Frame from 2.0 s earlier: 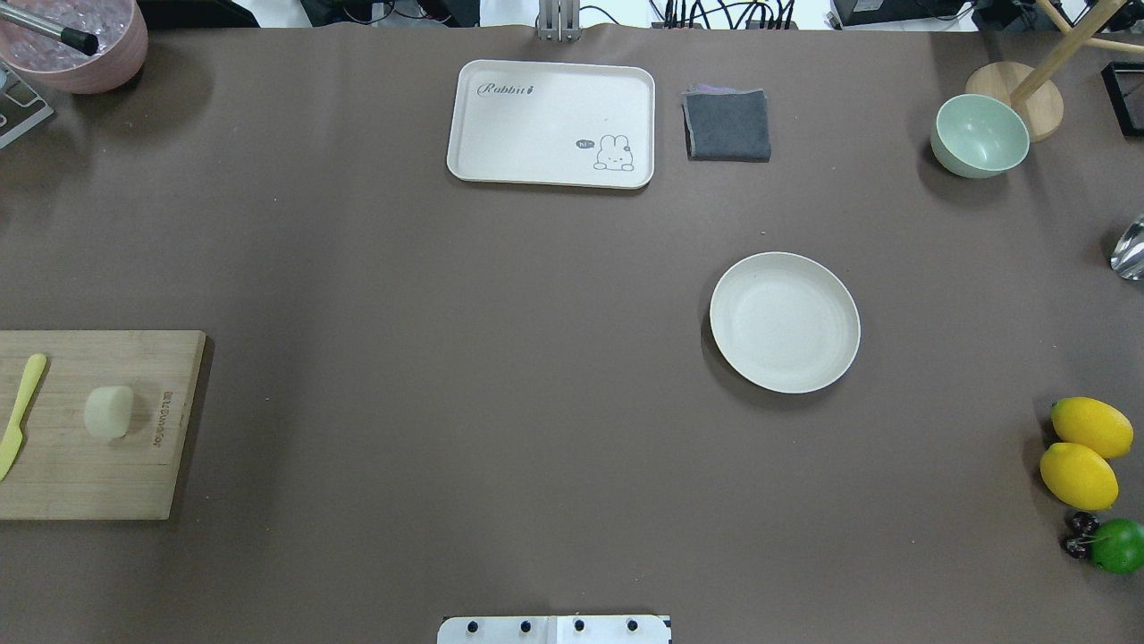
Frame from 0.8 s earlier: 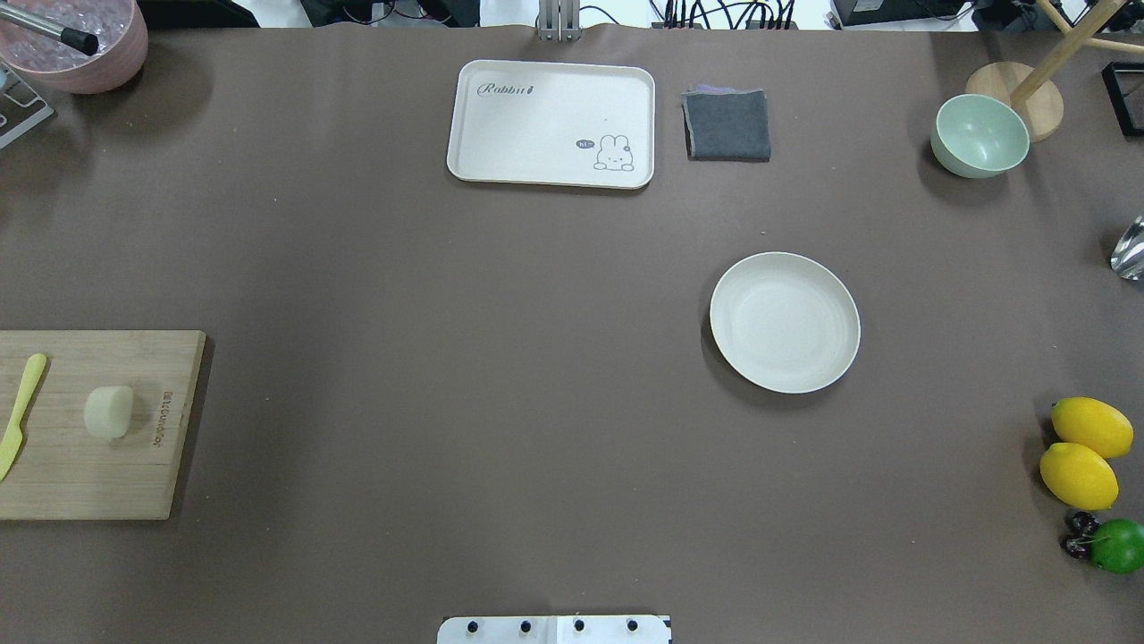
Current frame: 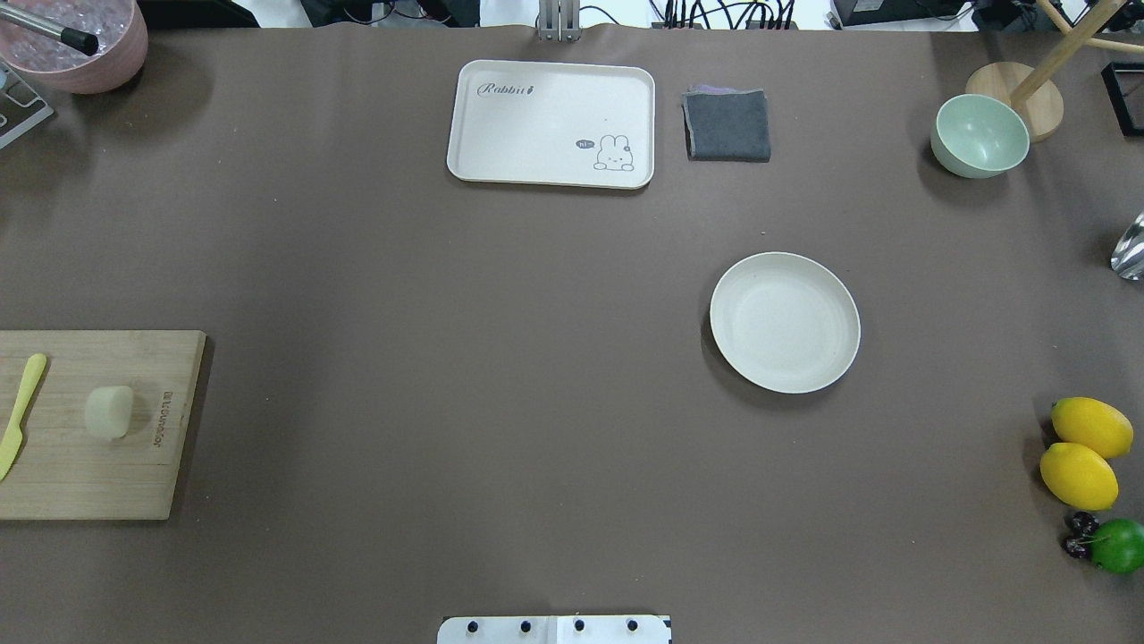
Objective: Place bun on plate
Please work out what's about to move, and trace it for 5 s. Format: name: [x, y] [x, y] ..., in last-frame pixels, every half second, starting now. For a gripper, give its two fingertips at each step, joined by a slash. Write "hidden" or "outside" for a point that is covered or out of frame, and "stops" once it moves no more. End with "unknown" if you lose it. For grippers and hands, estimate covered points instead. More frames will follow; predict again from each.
round white plate: [785, 322] [785, 322] [785, 322] [785, 322] [785, 322] [784, 322] [782, 327] [780, 331] [756, 325] [676, 284] [554, 307]
robot's right gripper: outside outside [1007, 259]/[1077, 270] [871, 307]/[930, 323] [842, 325]/[891, 341] [838, 336]/[882, 350] [831, 346]/[868, 356] [837, 351]/[853, 355] [826, 340]/[830, 341] [741, 309]/[743, 311] [616, 339]/[619, 341]

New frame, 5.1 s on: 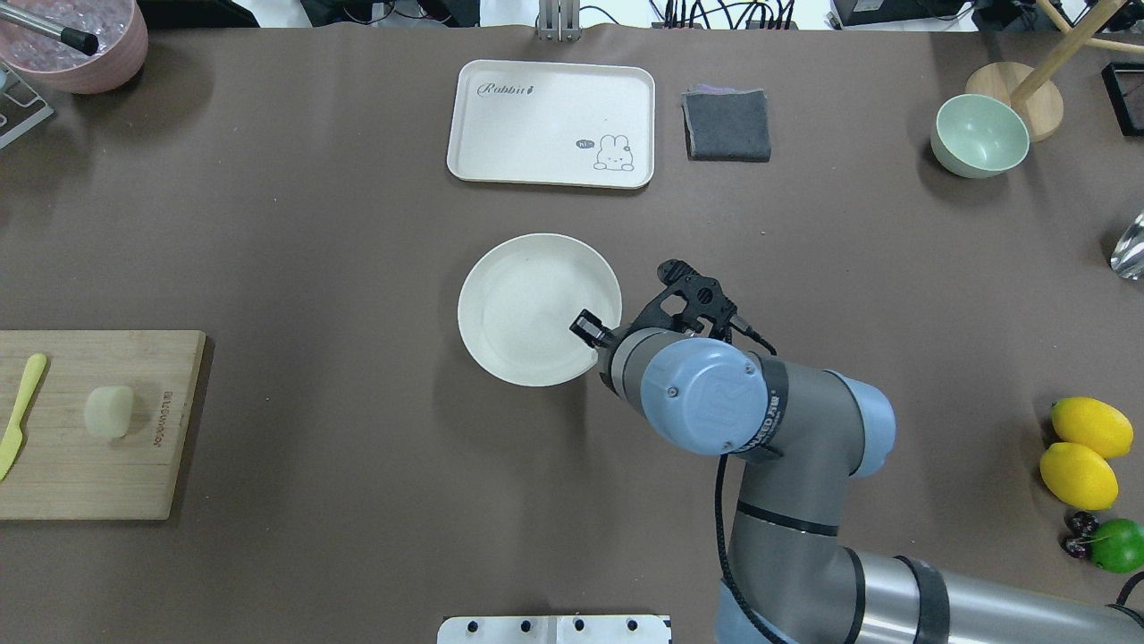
round white plate: [540, 310] [509, 326] stops
pale steamed bun: [109, 411] [109, 411] [109, 411] [109, 411] [109, 411] [109, 411] [109, 411] [109, 411] [146, 402] [251, 375] [356, 348]
robot's left gripper: outside outside outside outside outside/[18, 270] [28, 329]/[86, 341] [61, 385]/[123, 396] [82, 396]/[133, 405] [107, 397]/[122, 400] [156, 381]/[161, 382] [315, 329]/[320, 329]
robot's right gripper: [606, 343]/[609, 345] [565, 365]/[567, 367] [562, 357]/[575, 366] [604, 292]/[665, 325] [759, 225]/[831, 250] [936, 199]/[1014, 209] [1043, 209]/[1122, 211] [1049, 209]/[1128, 212] [1050, 210]/[1129, 212] [1052, 210]/[1131, 213] [1064, 220]/[1142, 224]

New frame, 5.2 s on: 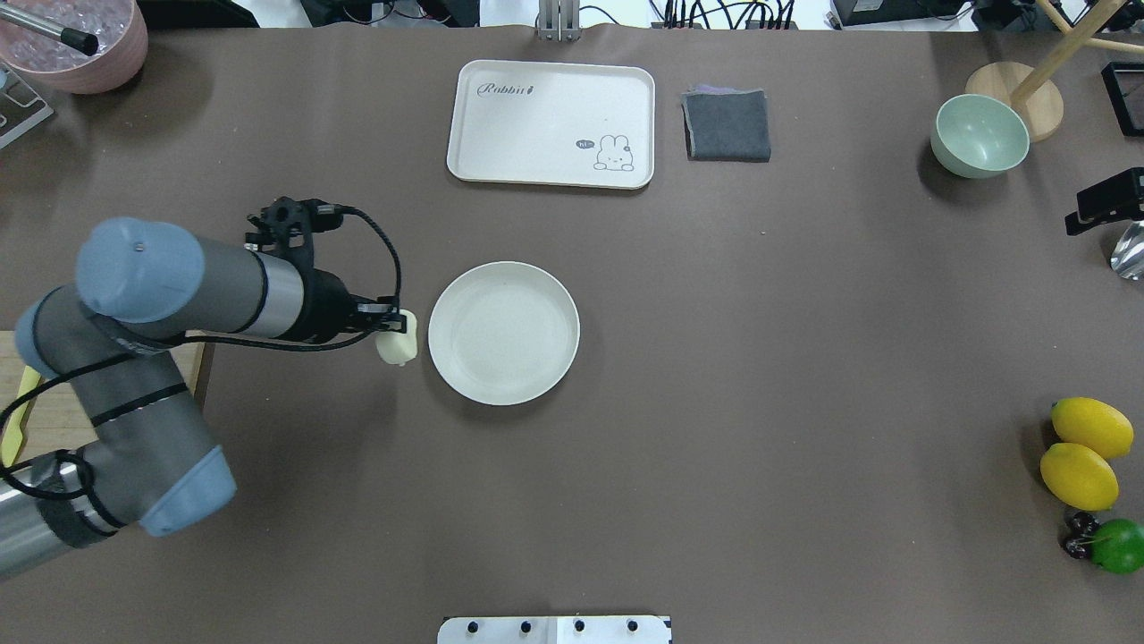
pale steamed bun: [397, 338] [445, 332] [492, 325] [527, 320] stops
robot's left gripper: [392, 326]/[397, 325] [491, 323]/[497, 323] [484, 316]/[517, 313] [448, 296]/[510, 290] [252, 194]/[326, 209] outside/[3, 192] outside outside outside outside outside
robot's right gripper: [1071, 228]/outside [1095, 253]/outside outside outside outside outside outside outside stops

